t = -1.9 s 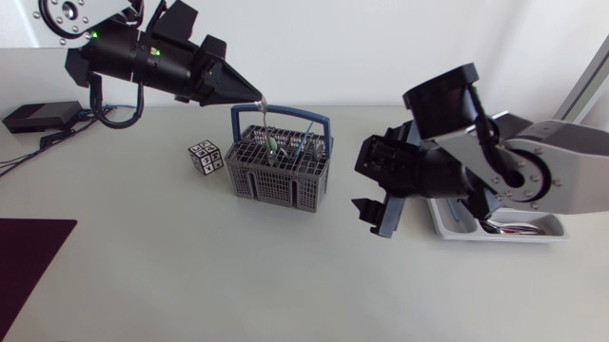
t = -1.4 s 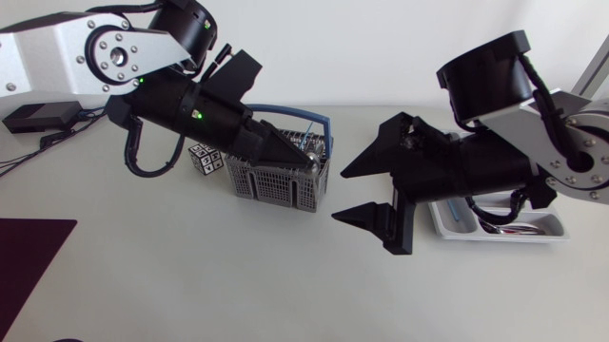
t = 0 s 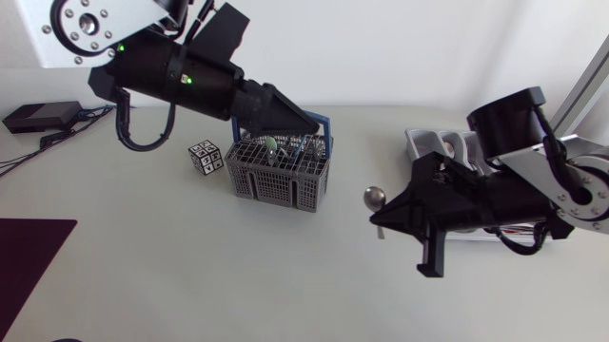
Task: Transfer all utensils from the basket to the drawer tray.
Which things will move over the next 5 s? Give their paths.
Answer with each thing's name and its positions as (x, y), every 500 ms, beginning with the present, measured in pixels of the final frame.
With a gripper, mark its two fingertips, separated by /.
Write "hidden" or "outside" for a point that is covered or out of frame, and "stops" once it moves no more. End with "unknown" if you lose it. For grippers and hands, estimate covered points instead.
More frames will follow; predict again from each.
metal teaspoon: (377, 208) (480, 194) (507, 222) (508, 225) stops
robot's left gripper: (303, 119)/(317, 127) (266, 130)/(282, 140) (261, 136)/(277, 147) (257, 139)/(274, 152) (258, 142)/(287, 158) (260, 137)/(293, 147) (271, 151)/(304, 154) (287, 149)/(295, 149) (315, 136)/(318, 137) (301, 134)/(305, 135) (293, 124)/(297, 125)
robot's right gripper: (371, 223)/(372, 223) (478, 206)/(478, 206) (510, 219)/(510, 219) (512, 233)/(530, 208) (466, 211)/(491, 181) (451, 213)/(476, 184) (450, 216)/(474, 187) (446, 218)/(470, 189) (444, 217)/(467, 188) (440, 222)/(463, 192) (436, 227)/(458, 197)

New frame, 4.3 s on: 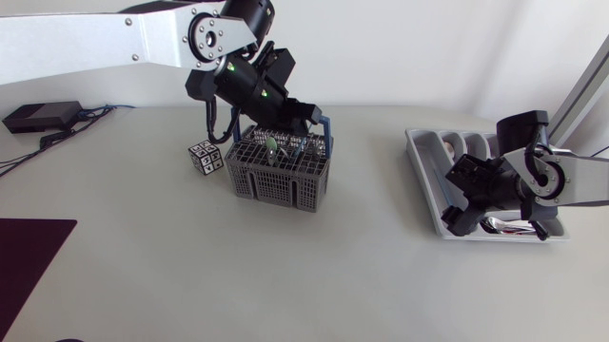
metal teaspoon: (285, 155) hidden hidden hidden hidden (284, 155) (281, 155) (279, 154) (278, 145) (280, 122) (296, 133)
metal teaspoon: (272, 161) (272, 161) (272, 161) (272, 161) (272, 161) (270, 161) (265, 160) (261, 160) stops
robot's left gripper: (304, 132)/(308, 133) (294, 121)/(297, 122) (287, 126)/(291, 128) (287, 154)/(314, 147) (274, 159)/(296, 148) (279, 153)/(290, 146) (284, 150)/(288, 147) (283, 146)/(284, 145) (277, 138)/(278, 138) (277, 100)/(277, 99) (297, 107)/(297, 107)
robot's right gripper: (443, 217)/(466, 189) (437, 225)/(459, 196) (436, 228)/(458, 198) (435, 231)/(456, 201) (435, 235)/(456, 205) (434, 234)/(456, 204) (433, 233)/(455, 203) (432, 236)/(453, 206) (429, 236)/(450, 205) (429, 226)/(451, 195) (412, 210)/(438, 176)

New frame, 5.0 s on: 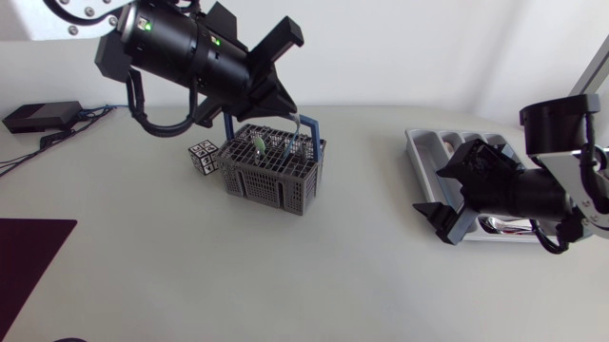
metal teaspoon: (296, 133) (336, 188) (336, 184) (337, 181) (339, 176) (364, 181) (428, 188) (504, 199) (521, 219) (513, 226) (513, 227)
robot's left gripper: (297, 107)/(297, 107) (336, 165)/(336, 165) (338, 157)/(338, 157) (334, 152)/(334, 152) (335, 151)/(335, 150) (318, 131)/(348, 88) (248, 78)/(279, 37) (243, 110)/(284, 102) (237, 119)/(278, 120) (223, 126)/(264, 134) (206, 144)/(243, 159)
robot's right gripper: (412, 210)/(438, 176) (357, 207)/(378, 172) (335, 192)/(348, 173) (329, 182)/(333, 177) (329, 183)/(329, 182) (334, 199)/(334, 199) (415, 202)/(415, 202) (503, 206)/(503, 206) (525, 219)/(525, 219) (528, 230)/(532, 205) (451, 198)/(462, 169)

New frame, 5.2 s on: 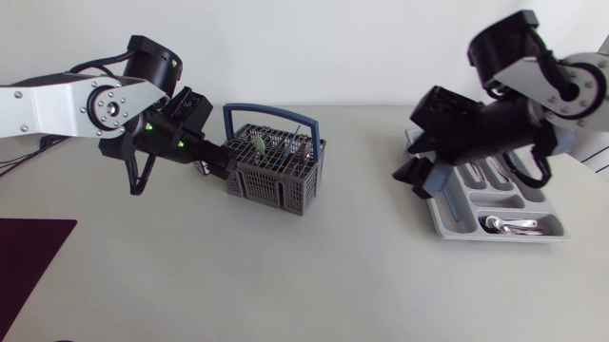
metal teaspoon: (259, 160) (259, 160) (259, 160) (259, 160) (259, 160) (258, 154) (277, 144) (326, 140) (458, 184) (507, 221) (509, 224)
robot's left gripper: (204, 149)/(238, 165) (207, 153)/(237, 170) (211, 158)/(239, 176) (205, 156)/(233, 174) (203, 162)/(230, 179) (203, 167)/(229, 185) (202, 166)/(229, 184) (195, 163)/(222, 174) (192, 167)/(216, 172) (191, 155)/(215, 160) (189, 158)/(212, 161)
robot's right gripper: (395, 182)/(411, 155) (303, 155)/(329, 143) (264, 158)/(287, 152) (248, 160)/(265, 156) (251, 160)/(257, 158) (251, 157)/(252, 157) (259, 115)/(259, 115) (314, 107)/(314, 107) (456, 174)/(456, 174) (511, 204)/(511, 204) (504, 229)/(519, 218)

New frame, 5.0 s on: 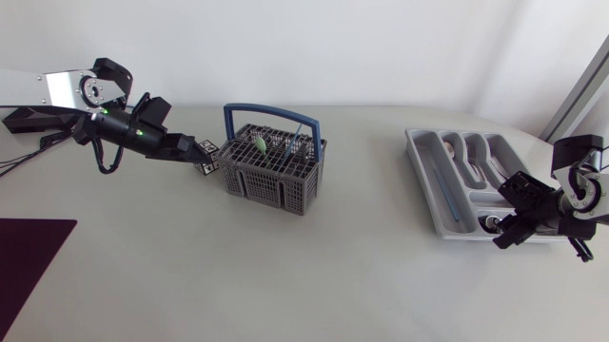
gray cutlery basket with blue handle: (272, 164) (272, 164) (272, 164) (273, 164) (276, 172) (281, 182) (285, 192) stops
green plastic spoon: (262, 150) (262, 150) (262, 150) (262, 150) (267, 159) (273, 171) (279, 182) (281, 184) (281, 184) (283, 184) (285, 183)
robot's left gripper: (189, 158)/(212, 161) (197, 152)/(213, 153) (204, 140)/(211, 140) (225, 156)/(229, 156) (238, 181)/(239, 182) (236, 198)/(237, 199) (188, 149)/(202, 160) (241, 152)/(254, 181) (267, 160)/(278, 193) (280, 175)/(286, 199) (284, 179)/(289, 194)
robot's right gripper: (504, 229)/(519, 218) (462, 213)/(488, 190) (379, 186)/(405, 164) (329, 165)/(333, 163) (335, 192)/(335, 192) (344, 209)/(344, 209) (357, 206)/(370, 198) (357, 213)/(381, 194) (355, 227)/(378, 205) stops

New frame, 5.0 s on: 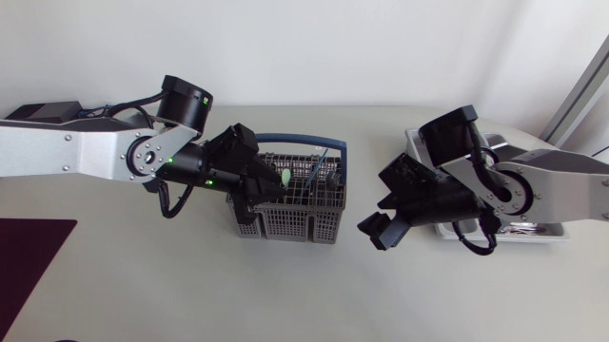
robot's left gripper: (284, 179)/(289, 194) (270, 157)/(280, 183) (247, 173)/(258, 202) (242, 180)/(254, 209) (243, 181)/(254, 210) (243, 180)/(254, 209) (246, 181)/(257, 212) (271, 164)/(291, 195) (278, 154)/(301, 179) (283, 156)/(300, 171) (285, 155)/(296, 164)
robot's right gripper: (358, 231)/(380, 208) (331, 210)/(354, 182) (281, 196)/(305, 170) (276, 186)/(296, 167) (279, 178)/(286, 172) (279, 168)/(287, 161) (284, 152)/(285, 151) (305, 172)/(314, 165) (332, 175)/(342, 166) (343, 176)/(354, 167) (344, 178)/(355, 169)

